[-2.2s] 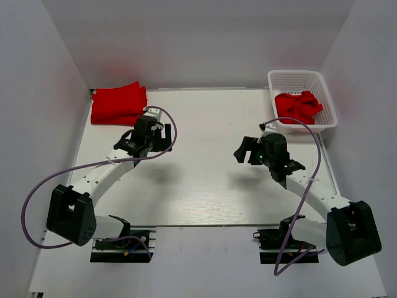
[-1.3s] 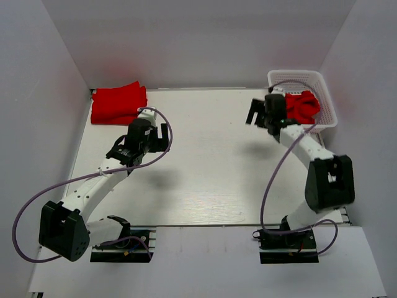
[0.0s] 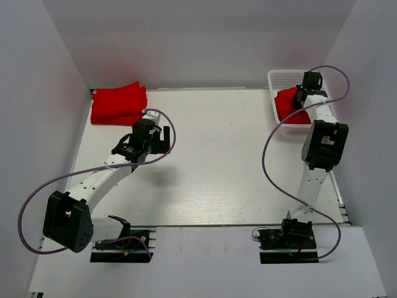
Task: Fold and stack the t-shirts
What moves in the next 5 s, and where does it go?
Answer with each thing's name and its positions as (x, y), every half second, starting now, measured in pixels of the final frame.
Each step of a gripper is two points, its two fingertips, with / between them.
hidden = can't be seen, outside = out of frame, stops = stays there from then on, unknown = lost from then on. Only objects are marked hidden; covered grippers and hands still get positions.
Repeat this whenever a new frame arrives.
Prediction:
red t-shirt with white tag: (295, 106) (299, 72) (254, 75) (207, 136) (208, 153) (208, 153) (208, 153) (207, 152) (208, 147) (218, 129) (223, 113)
robot's left gripper: (149, 143)/(168, 144) (148, 142)/(168, 143) (148, 141)/(168, 141) (147, 140)/(167, 140) (150, 143)/(170, 143) (169, 137)/(186, 141) (192, 133)/(206, 136) (207, 135)/(207, 135) (196, 121)/(196, 121) (159, 90)/(159, 90) (93, 73)/(93, 73)
robot's right gripper: (295, 107)/(297, 107) (309, 59)/(311, 60) (252, 55)/(254, 54) (204, 140)/(212, 137) (212, 124)/(228, 118) (229, 142)/(247, 139) (224, 155)/(241, 152) (220, 159)/(229, 157) (230, 150)/(230, 150) (268, 110)/(268, 110) (323, 84)/(323, 84)

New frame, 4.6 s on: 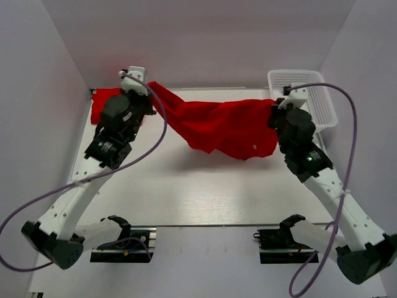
red t-shirt with white tag: (221, 124) (223, 111) (216, 124) (217, 133) (218, 142) (218, 142) (218, 142) (216, 146) (213, 154) (211, 157) (211, 157)
robot's left gripper: (151, 87)/(151, 87) (89, 73)/(89, 73) (97, 80)/(97, 80) (148, 111)/(148, 111) (144, 100)/(161, 99) (156, 94)/(174, 96) (167, 121)/(183, 123) (160, 138)/(177, 138) (145, 169)/(164, 166) (175, 138)/(194, 141) (214, 164)/(227, 172)
robot's right gripper: (274, 105)/(274, 105) (329, 83)/(329, 83) (312, 81)/(312, 81) (261, 98)/(261, 98) (246, 90)/(263, 87) (237, 106)/(256, 103) (226, 154)/(242, 154) (235, 151)/(252, 154) (235, 154)/(252, 156) (244, 142)/(262, 145) (256, 157)/(275, 163)

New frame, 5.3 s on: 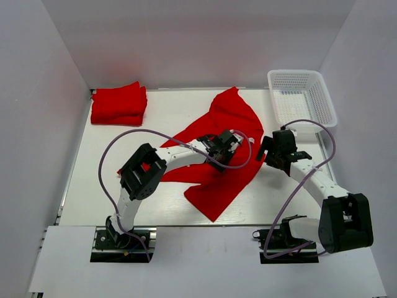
robot's left gripper: (219, 167)/(223, 170) (219, 170)/(224, 174) (219, 170)/(225, 174) (222, 172)/(222, 172) (220, 156)/(223, 158) (215, 159)/(231, 168) (215, 167)/(227, 173) (216, 168)/(223, 171) (221, 169)/(221, 169) (215, 152)/(215, 152) (190, 143)/(190, 143)
robot's right gripper: (259, 157)/(278, 164) (260, 158)/(278, 165) (259, 159)/(277, 165) (256, 159)/(273, 164) (241, 162)/(257, 165) (241, 162)/(258, 165) (244, 161)/(260, 165) (244, 161)/(261, 166) (249, 164)/(257, 166) (256, 166)/(256, 166) (262, 167)/(262, 167)

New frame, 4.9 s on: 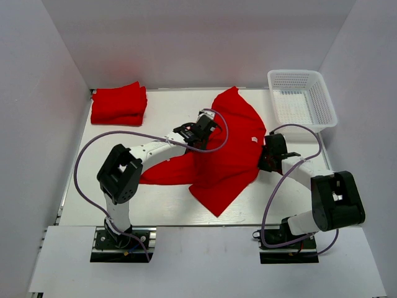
robot's left gripper: (198, 146)/(198, 146) (169, 126)/(169, 126) (158, 113)/(158, 113) (150, 106)/(150, 106) (147, 103)/(163, 104) (147, 88)/(167, 88) (134, 177)/(152, 168) (136, 186)/(152, 174) (143, 188)/(150, 183) (150, 181)/(150, 181) (145, 183)/(145, 183)
robot's right gripper: (260, 166)/(260, 166) (268, 168)/(268, 168) (275, 167)/(275, 167) (279, 168)/(279, 168) (276, 168)/(281, 169) (259, 155)/(279, 157) (230, 181)/(247, 175) (230, 189)/(247, 181) (231, 187)/(250, 181) (232, 190)/(251, 184) (227, 209)/(244, 201)

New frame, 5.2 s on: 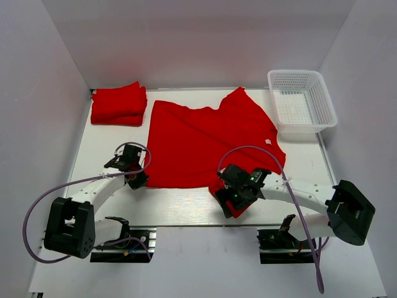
red t-shirt with white tag: (212, 149) (212, 149) (212, 151) (212, 155) (212, 154) (212, 149) (212, 143) (212, 140) stops
robot's left gripper: (145, 184)/(145, 184) (145, 185)/(145, 185) (144, 185)/(144, 185) (140, 188)/(140, 188) (141, 176)/(141, 176) (147, 159)/(147, 159) (145, 146)/(145, 146) (143, 140)/(143, 140) (145, 132)/(145, 132) (136, 141)/(151, 131) (134, 143)/(151, 134)
robot's right gripper: (226, 216)/(242, 206) (227, 219)/(242, 210) (238, 215)/(238, 215) (248, 231)/(248, 231) (243, 201)/(243, 201) (248, 166)/(248, 166) (251, 145)/(251, 145) (255, 136)/(255, 136) (252, 130)/(252, 130) (246, 118)/(264, 116) (240, 141)/(259, 139)

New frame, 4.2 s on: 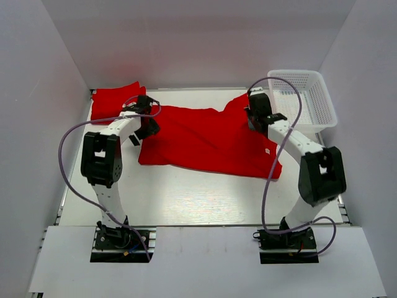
red t-shirt with white tag: (213, 138) (213, 138) (213, 138) (211, 141) (205, 155) (202, 166) stops
robot's left gripper: (139, 143)/(153, 135) (133, 134)/(149, 123) (144, 155)/(160, 146) (147, 158)/(163, 149) (132, 190)/(148, 179) (123, 191)/(140, 177) (121, 150)/(137, 137) (119, 150)/(133, 139) (124, 147)/(131, 142) (129, 145)/(129, 145) (130, 145)/(130, 145)
robot's right gripper: (254, 124)/(258, 123) (241, 122)/(260, 119) (242, 158)/(260, 158) (243, 166)/(261, 169) (245, 179)/(262, 184) (249, 182)/(266, 187) (236, 122)/(254, 123) (227, 104)/(244, 104) (227, 103)/(245, 104) (226, 104)/(243, 105) (221, 111)/(237, 113)

